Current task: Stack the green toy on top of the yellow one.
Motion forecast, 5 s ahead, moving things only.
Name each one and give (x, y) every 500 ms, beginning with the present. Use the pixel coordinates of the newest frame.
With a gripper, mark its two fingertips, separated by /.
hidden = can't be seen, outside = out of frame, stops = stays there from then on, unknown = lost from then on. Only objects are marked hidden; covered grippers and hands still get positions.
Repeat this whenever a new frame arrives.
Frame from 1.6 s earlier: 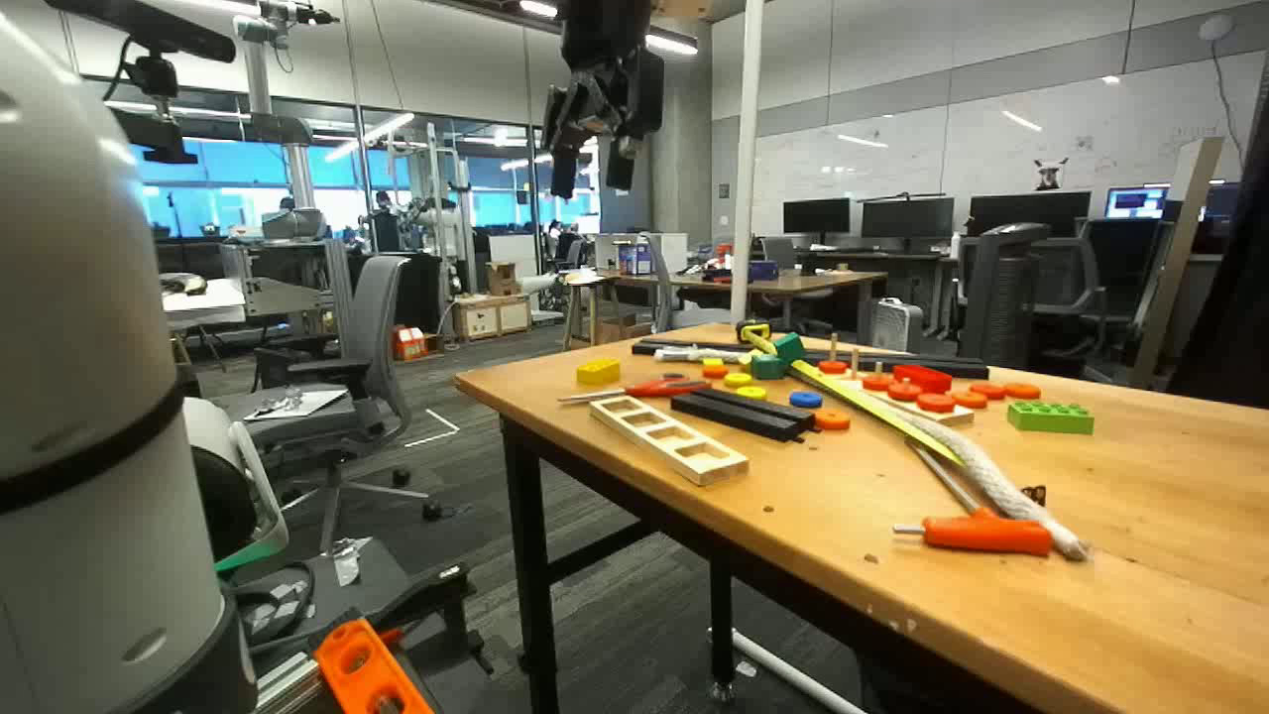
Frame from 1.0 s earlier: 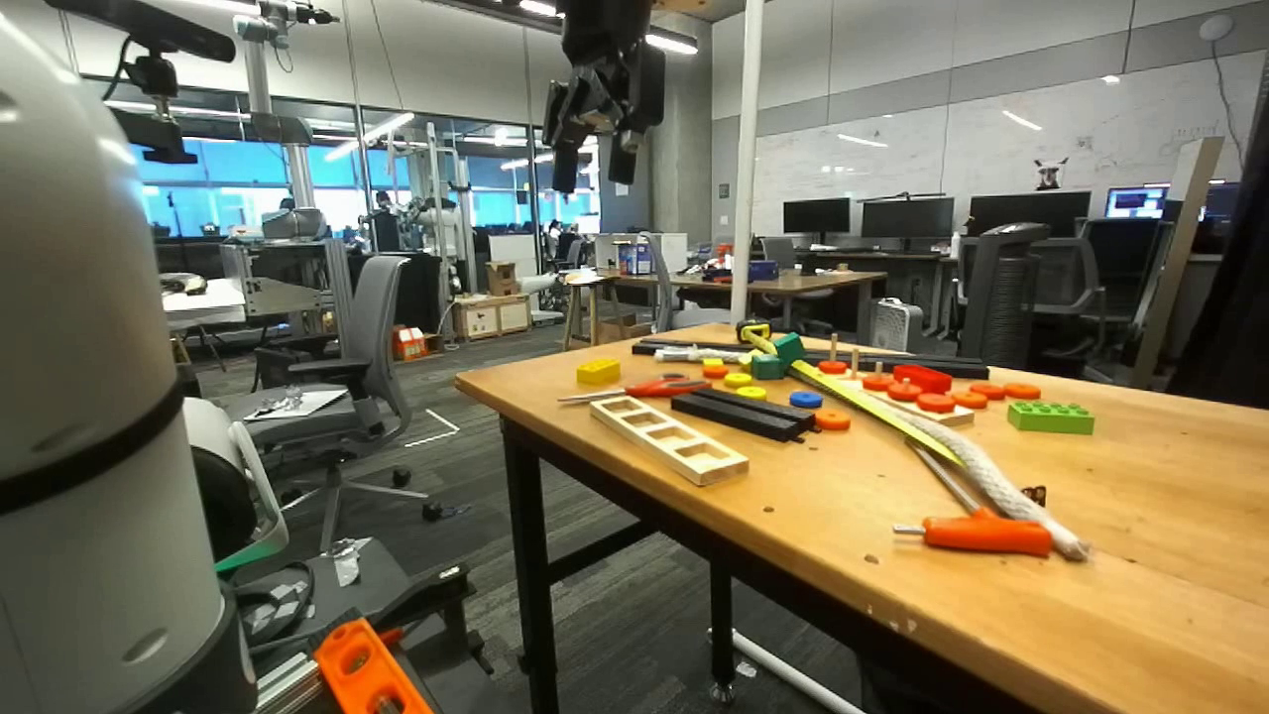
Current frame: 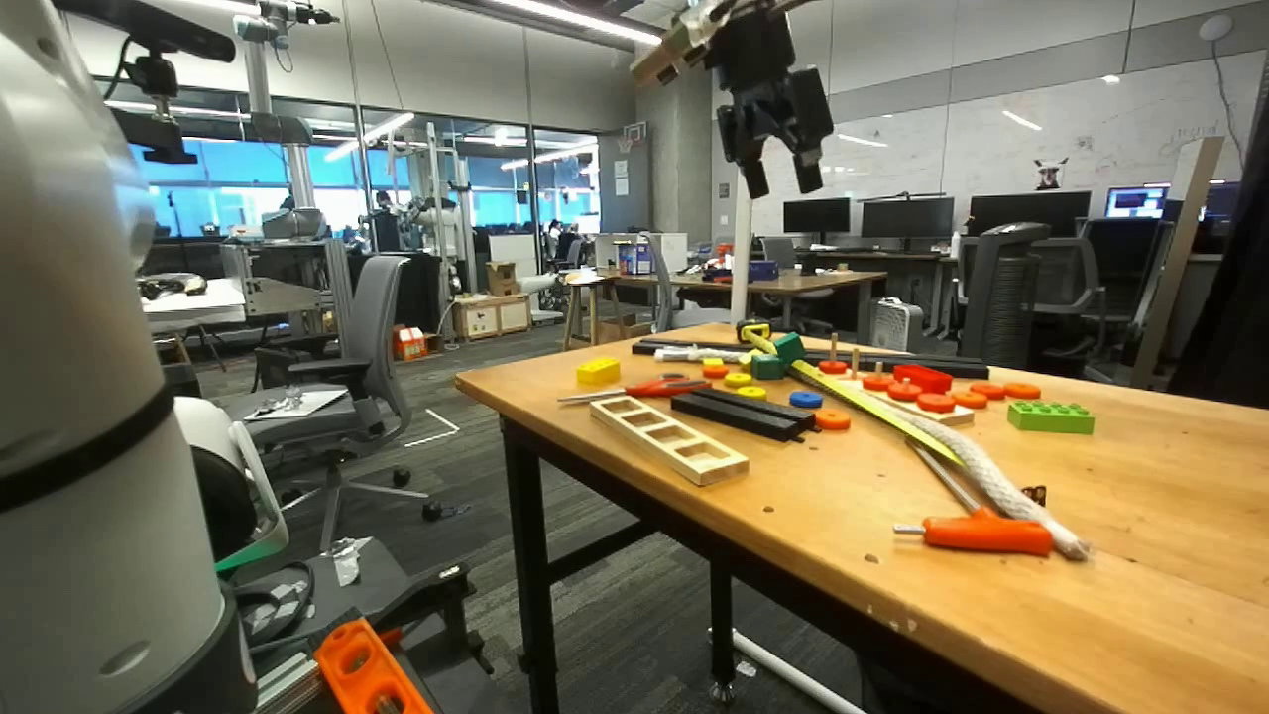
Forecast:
green toy brick: (1049, 416) (1049, 416) (1049, 416) (1049, 416) (1049, 416) (1049, 416) (1050, 416) (1043, 404) (993, 357) (875, 321) (770, 320)
gripper: (811, 189)/(761, 196) (921, 270)/(874, 257) (1004, 340)/(959, 313) (1036, 386)/(1001, 350) (1054, 418)/(1022, 379) (1063, 430)/(1031, 392) (1067, 436)/(1044, 411) (1060, 429)/(1046, 415) (1009, 367)/(995, 356) (882, 321)/(867, 313) (778, 329)/(762, 322)

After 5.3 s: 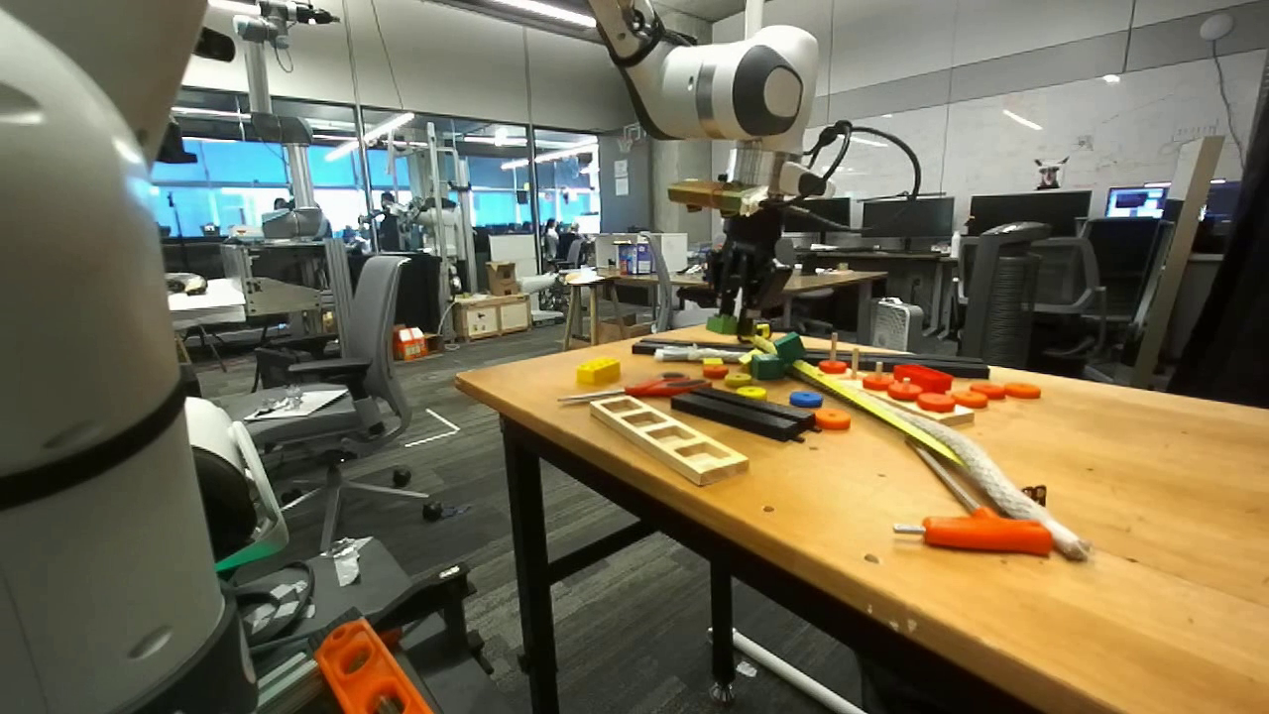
green toy brick: (732, 325) (689, 336) (640, 344) (610, 339) (604, 343) (599, 345) stops
gripper: (744, 335)/(727, 328) (702, 346)/(684, 340) (652, 356)/(634, 349) (624, 348)/(605, 342) (618, 351)/(598, 347) stops

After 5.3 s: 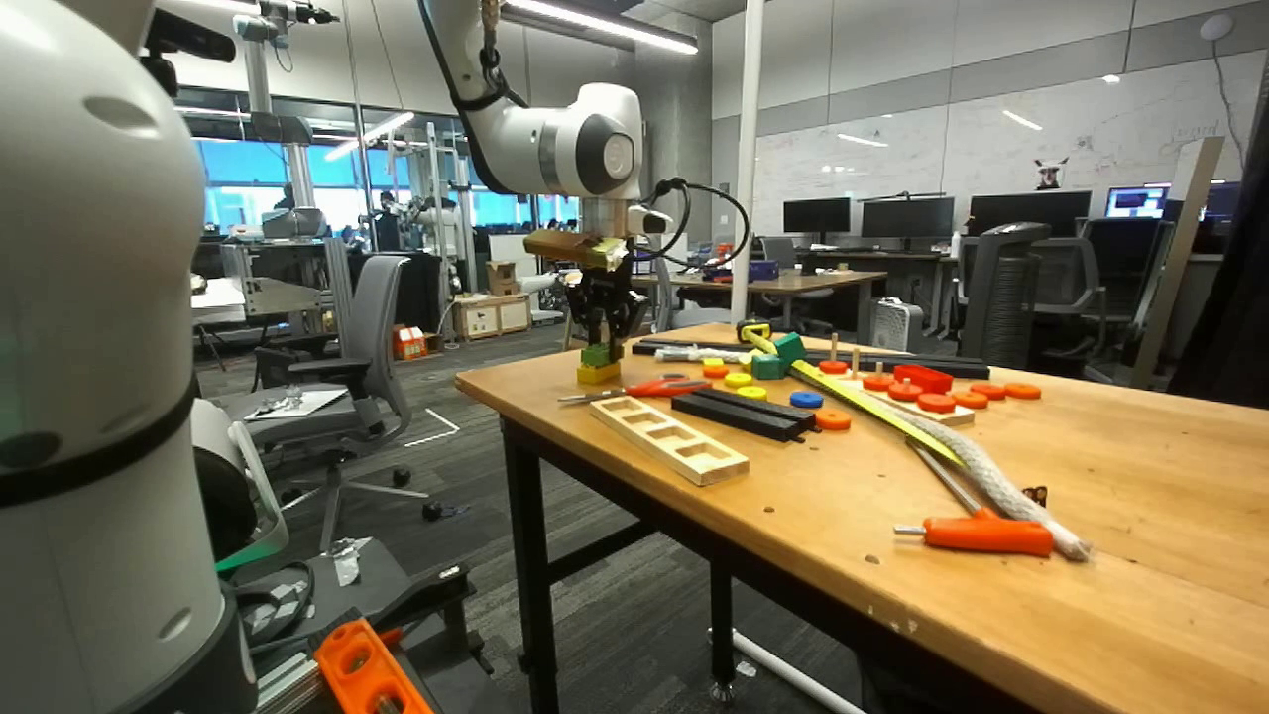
gripper: (614, 358)/(596, 353) (614, 359)/(596, 353) (613, 359)/(596, 354) (612, 360)/(595, 354) (621, 364)/(583, 351) (624, 356)/(583, 344) (641, 278)/(600, 284) (686, 168)/(644, 191) (761, 140)/(709, 169) (685, 174)/(622, 184) (620, 139)/(560, 152)

